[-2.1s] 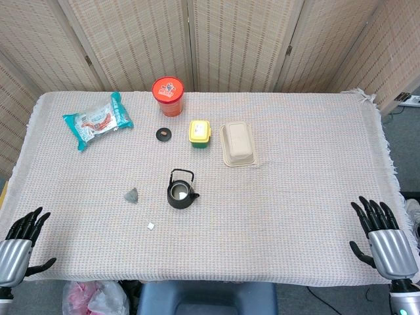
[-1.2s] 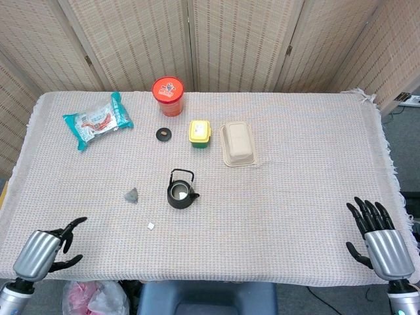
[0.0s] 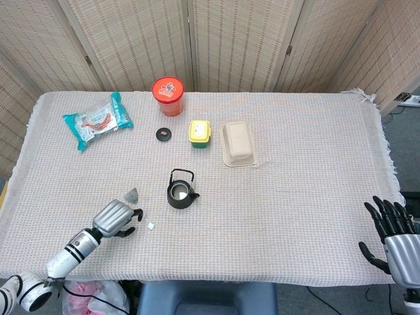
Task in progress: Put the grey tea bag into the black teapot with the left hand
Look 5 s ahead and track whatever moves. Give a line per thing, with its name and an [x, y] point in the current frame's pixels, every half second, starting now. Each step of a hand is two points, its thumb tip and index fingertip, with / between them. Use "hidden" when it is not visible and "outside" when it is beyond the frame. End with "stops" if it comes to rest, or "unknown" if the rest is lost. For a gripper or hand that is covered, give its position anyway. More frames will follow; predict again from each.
grey tea bag: [132, 196] [132, 196] [132, 196] [132, 196] [132, 196] [132, 196] [132, 196] [135, 196] [149, 196] [159, 186] [178, 206]
left robot hand: [134, 228]/[139, 220] [142, 230]/[148, 221] [146, 230]/[151, 221] [147, 229]/[153, 220] [148, 230]/[152, 223] [149, 229]/[150, 226] [144, 228]/[146, 225] [139, 217]/[140, 214] [139, 190]/[141, 187] [153, 178]/[155, 175] [165, 179]/[166, 175]

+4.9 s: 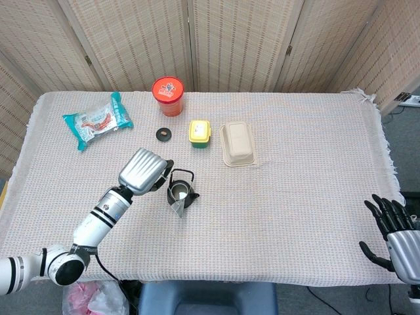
grey tea bag: [178, 207] [174, 203] [173, 202] [180, 190] stops
left robot hand: [163, 179]/[165, 176] [172, 176]/[173, 173] [178, 174]/[180, 171] [185, 170]/[187, 166] [169, 174]/[171, 171] [148, 161]/[152, 152] [144, 184]/[159, 148] [157, 227]/[178, 208] [168, 216]/[184, 198] [169, 208]/[184, 191] [163, 206]/[180, 189]
right robot hand: [360, 242]/[365, 201] [365, 240]/[372, 199] [369, 238]/[377, 197] [372, 236]/[382, 194] [366, 237]/[373, 196] [364, 236]/[370, 196] [361, 238]/[366, 197] [352, 249]/[354, 209] [356, 248]/[358, 208] stops

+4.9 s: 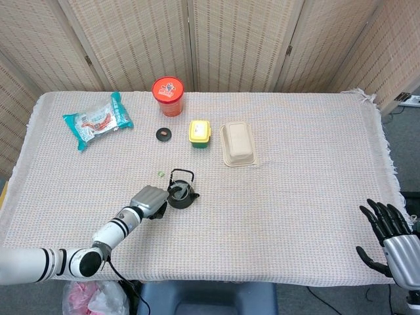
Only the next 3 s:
left robot hand: [164, 205]/[180, 188] [161, 206]/[177, 191] [163, 207]/[180, 192] [145, 196]/[165, 173] [41, 239]/[44, 199] [21, 252]/[22, 211] [49, 252]/[30, 210]

